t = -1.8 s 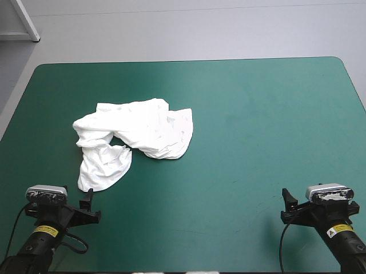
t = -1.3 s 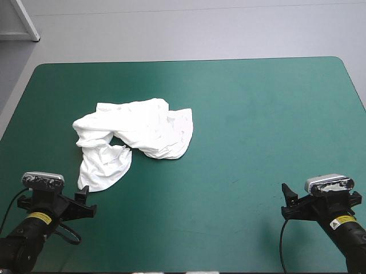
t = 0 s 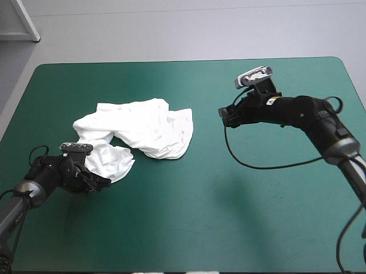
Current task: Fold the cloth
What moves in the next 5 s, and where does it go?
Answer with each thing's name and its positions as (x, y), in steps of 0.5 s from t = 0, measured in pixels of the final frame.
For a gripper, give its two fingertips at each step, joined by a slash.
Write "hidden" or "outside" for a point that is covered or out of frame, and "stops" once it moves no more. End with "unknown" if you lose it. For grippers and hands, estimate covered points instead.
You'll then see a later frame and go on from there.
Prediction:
white T-shirt: (133, 136) (133, 136) (133, 136) (133, 136) (135, 132) (137, 116) (152, 110) (169, 110) (171, 123) (174, 136) (175, 139)
left gripper: (91, 182)/(94, 184) (91, 182)/(94, 184) (91, 182)/(94, 184) (91, 182)/(94, 184) (90, 168)/(93, 170) (50, 121)/(52, 123) outside outside outside (98, 92)/(101, 94) (79, 93)/(89, 95)
right gripper: (220, 111)/(237, 107) (194, 112)/(208, 106) (181, 121)/(191, 113) (184, 119)/(189, 115) (189, 102)/(191, 100) (214, 66)/(216, 64) outside outside outside (224, 82)/(226, 81) (223, 85)/(232, 82)

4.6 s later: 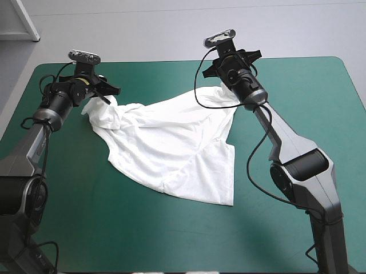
white T-shirt: (174, 140) (175, 138) (175, 136) (176, 136) (176, 136) (176, 136) (176, 136) (176, 136) (176, 136) (175, 135) (172, 124)
left gripper: (98, 92)/(101, 94) (70, 94)/(84, 96) (43, 95)/(67, 99) (48, 96)/(70, 100) (61, 98)/(78, 101) (74, 100)/(85, 103) (80, 105)/(91, 107) (85, 107)/(89, 108) (84, 109)/(87, 110) (82, 106)/(84, 107) (77, 94)/(79, 95)
right gripper: (224, 82)/(226, 81) (223, 87)/(235, 83) (222, 92)/(243, 85) (219, 118)/(241, 111) (216, 149)/(235, 143) (212, 180)/(230, 174) (212, 188)/(229, 183) (203, 200)/(219, 189) (191, 201)/(202, 192) (192, 193)/(198, 188) (205, 163)/(207, 160)

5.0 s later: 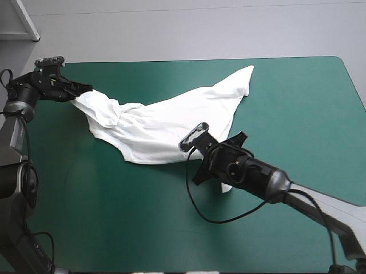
white T-shirt: (172, 123) (176, 78) (202, 70) (178, 121) (170, 134) (173, 135) (172, 142) stops
left gripper: (77, 93)/(79, 94) (27, 5)/(30, 7) outside outside (38, 22)/(40, 24) (68, 58)/(71, 59) (68, 58)/(85, 58) (48, 52)/(73, 53) (45, 100)/(69, 102) (65, 165)/(84, 169) (77, 190)/(93, 194)
right gripper: (206, 160)/(208, 158) (280, 41)/(284, 38) outside outside (270, 8)/(273, 6) (240, 45)/(243, 44) (239, 49)/(255, 51) (246, 61)/(264, 61) (266, 120)/(286, 118) (273, 170)/(291, 169) (274, 190)/(292, 191)

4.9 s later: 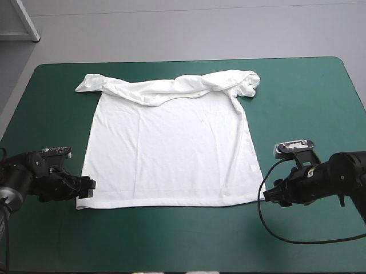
white T-shirt: (172, 143) (172, 143) (172, 143) (172, 143) (170, 142) (168, 113) (166, 80) (160, 78) (148, 106) (159, 84) (175, 58)
left gripper: (74, 190)/(91, 194) (89, 194)/(99, 196) (93, 195)/(95, 196) (93, 195)/(95, 196) (93, 195)/(95, 196) (78, 129)/(81, 130) (57, 53)/(61, 54) outside outside outside (85, 30)/(88, 31)
right gripper: (274, 190)/(292, 191) (275, 192)/(293, 192) (264, 191)/(279, 189) (254, 190)/(264, 188) (241, 187)/(245, 186) (245, 121)/(248, 121) (254, 47)/(258, 46) outside outside outside (253, 30)/(257, 29)

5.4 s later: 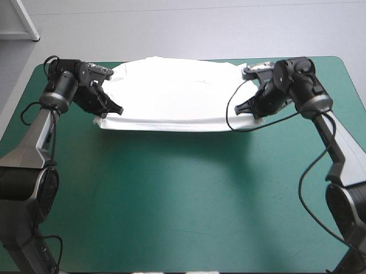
white T-shirt: (178, 94) (180, 142) (179, 158) (179, 164) stops
left gripper: (101, 116)/(104, 117) (82, 192)/(85, 193) (75, 213)/(78, 214) (77, 201)/(88, 192) (86, 166)/(103, 156) (101, 121)/(116, 124) (104, 121)/(116, 123) (107, 121)/(117, 122) (111, 122)/(115, 123) (112, 122)/(115, 123) (109, 123)/(112, 124)
right gripper: (255, 117)/(258, 116) (275, 204)/(278, 204) (277, 229)/(280, 229) (273, 215)/(280, 226) (270, 205)/(281, 222) (269, 202)/(282, 217) (268, 182)/(280, 198) (267, 163)/(278, 178) (258, 142)/(270, 151) (250, 137)/(260, 138) (250, 125)/(255, 124)

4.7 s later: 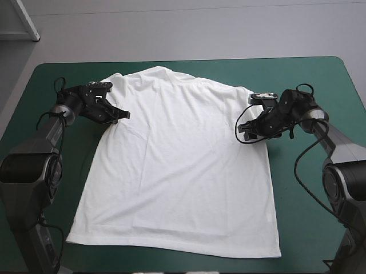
white T-shirt: (178, 167) (179, 164) (178, 112) (178, 80) (180, 78) (180, 38) (185, 75) (191, 112) (190, 139) (189, 164) (189, 164)
left gripper: (112, 122)/(115, 123) (108, 124)/(110, 125) (82, 49)/(85, 51) (60, 19)/(63, 20) (74, 8)/(77, 9) (79, 7)/(81, 8) (88, 71)/(91, 72) (97, 134)/(100, 135) (92, 164)/(98, 167) (84, 187)/(94, 192) (89, 150)/(101, 132)
right gripper: (247, 137)/(256, 135) (252, 118)/(255, 117) (263, 60)/(266, 59) (276, 19)/(279, 18) (262, 5)/(265, 4) (266, 3)/(269, 2) (270, 69)/(273, 68) (274, 134)/(277, 134) (272, 163)/(278, 168) (269, 184)/(280, 196) (276, 151)/(286, 167)

